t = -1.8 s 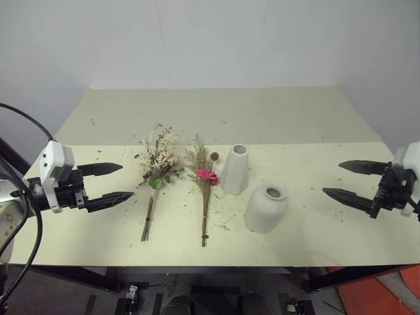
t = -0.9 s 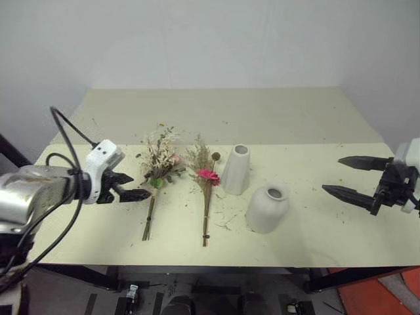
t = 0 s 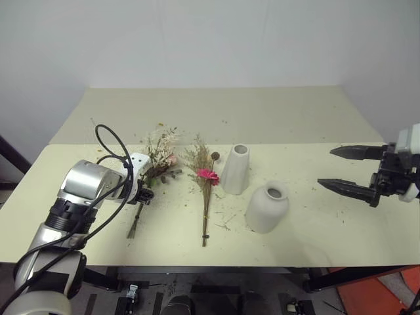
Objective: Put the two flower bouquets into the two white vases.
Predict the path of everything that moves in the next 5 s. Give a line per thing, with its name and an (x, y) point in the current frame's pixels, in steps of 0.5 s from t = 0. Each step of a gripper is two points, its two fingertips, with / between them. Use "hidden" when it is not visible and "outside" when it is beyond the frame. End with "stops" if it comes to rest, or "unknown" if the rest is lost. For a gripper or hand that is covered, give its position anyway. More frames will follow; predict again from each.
bouquet with pale pink roses: (155, 171) (151, 130) (173, 66) (202, 27) (233, 24) (260, 38) (269, 52) (270, 63) (266, 83) (261, 100) (258, 104)
left gripper: (148, 191)/(153, 195) (146, 161)/(150, 164) (173, 104)/(177, 106) (206, 64)/(211, 67) (238, 56)/(242, 58) (259, 76)/(263, 79) (264, 96)/(268, 98) (261, 109)/(265, 111) (255, 125)/(261, 130) (234, 131)/(248, 144) (202, 150)/(221, 167)
right gripper: (329, 152)/(317, 180) (329, 158)/(316, 184) (330, 159)/(318, 184) (334, 157)/(320, 182) (339, 155)/(324, 180) (340, 154)/(324, 179) (340, 154)/(324, 180) (341, 155)/(324, 181) (341, 156)/(324, 182) (341, 155)/(323, 181) (338, 154)/(321, 179)

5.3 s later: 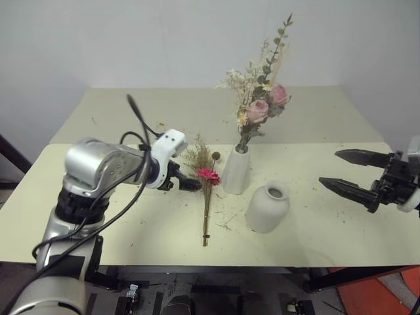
bouquet with pale pink roses: (257, 104) (257, 104) (258, 104) (264, 105) stops
bouquet with magenta daisy: (204, 182) (204, 182) (207, 181) (201, 158) (170, 71) (223, 33) (278, 53) (316, 77) (322, 81) (322, 94) (322, 105)
tall tapered white vase: (236, 171) (236, 171) (238, 171) (244, 172) stops
left gripper: (184, 169)/(201, 186) (199, 190)/(217, 206) (204, 200)/(213, 209) (193, 182)/(198, 186) (181, 114)/(185, 116) (234, 86)/(238, 89) (277, 117)/(281, 120) (299, 144)/(302, 148) (302, 149)/(305, 153) (300, 156)/(303, 160) (297, 163)/(300, 167)
right gripper: (335, 154)/(319, 179) (331, 150)/(315, 177) (329, 153)/(314, 179) (329, 153)/(314, 180) (329, 153)/(314, 179) (330, 155)/(314, 181) (332, 156)/(316, 182) (334, 157)/(318, 182) (334, 157)/(318, 182) (338, 163)/(323, 187) (342, 168)/(328, 192)

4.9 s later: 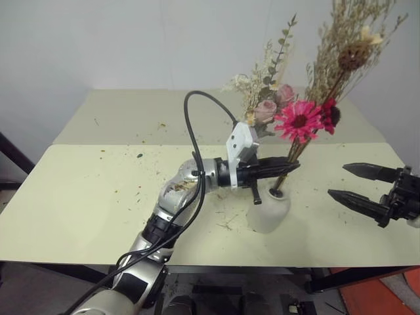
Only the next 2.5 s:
bouquet with magenta daisy: (322, 102) (324, 117) (317, 123) (299, 144) stops
left gripper: (298, 161)/(301, 165) (293, 174)/(296, 178) (286, 179)/(288, 182) (278, 171)/(283, 191) (271, 156)/(286, 188) (214, 148)/(220, 181)
right gripper: (342, 167)/(327, 191) (343, 173)/(329, 198) (341, 177)/(330, 203) (342, 176)/(331, 203) (346, 172)/(333, 198) (346, 174)/(335, 199)

